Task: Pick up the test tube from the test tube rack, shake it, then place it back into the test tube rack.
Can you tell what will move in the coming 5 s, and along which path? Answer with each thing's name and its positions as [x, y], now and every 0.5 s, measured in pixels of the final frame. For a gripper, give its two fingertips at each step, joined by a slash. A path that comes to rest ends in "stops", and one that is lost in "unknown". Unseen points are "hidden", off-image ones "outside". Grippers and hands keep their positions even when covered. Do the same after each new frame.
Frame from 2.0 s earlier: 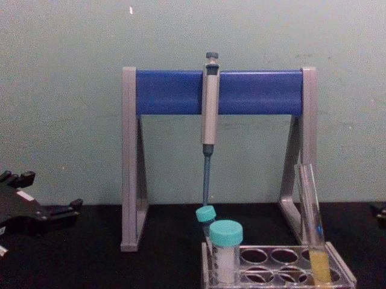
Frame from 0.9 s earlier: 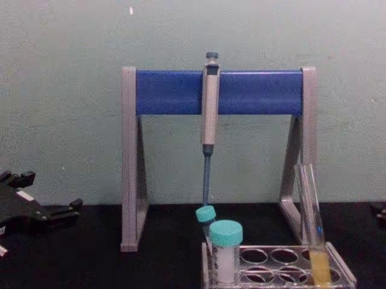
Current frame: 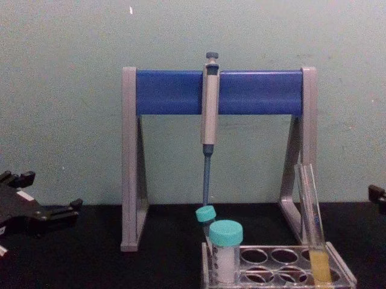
robot's right gripper: [373, 190]/outside [358, 200]/outside [344, 205]/[372, 177] [314, 199]/[337, 175] [292, 210]/[315, 186] [286, 207]/[308, 183] [284, 208]/[305, 185] [284, 208]/[306, 184] [286, 203]/[300, 188] [293, 198]/[298, 192] [293, 198]/[298, 192]

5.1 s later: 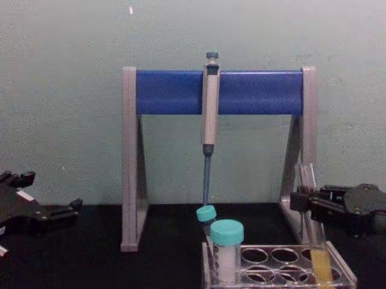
glass test tube with yellow liquid: [317, 234] [319, 217] [322, 180] [318, 145] [309, 135] [307, 141] [319, 158] [316, 154] [305, 158] [323, 157] [315, 149]
robot's right gripper: [293, 198]/[298, 192] [296, 179]/[301, 173] [307, 129]/[313, 124] [306, 94]/[311, 89] [297, 88]/[303, 84] [289, 89]/[295, 86] [302, 109]/[306, 105] [310, 104]/[314, 100] [289, 105]/[293, 101] [314, 110]/[318, 105] [303, 99]/[308, 95]

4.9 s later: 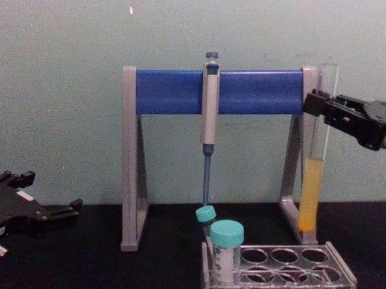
glass test tube with yellow liquid: [317, 148] [308, 155] [335, 161] [333, 149] [320, 152] [330, 161] [327, 167] [324, 177] [324, 194] [324, 211] [323, 221]
robot's right gripper: [307, 100]/[311, 96] [298, 103]/[301, 100] [323, 110]/[326, 106] [319, 98]/[324, 95] [305, 102]/[308, 98] [320, 108]/[324, 104] [315, 110]/[319, 106] [311, 126]/[314, 122] [311, 147]/[315, 143] [306, 166]/[310, 161] [304, 177]/[308, 172]

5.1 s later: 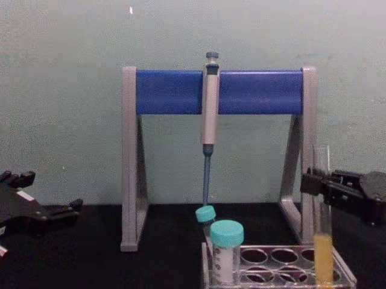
glass test tube with yellow liquid: [323, 223] [320, 233] [320, 235] [320, 235] [319, 235] [316, 236] stops
robot's right gripper: [304, 180]/[308, 175] [301, 193]/[305, 188] [301, 197]/[304, 192] [301, 197]/[304, 191] [301, 197]/[304, 191] [295, 201]/[305, 187] [293, 206]/[309, 184] [293, 206]/[309, 184] [297, 168]/[317, 148] [336, 104]/[371, 91] [364, 169]/outside

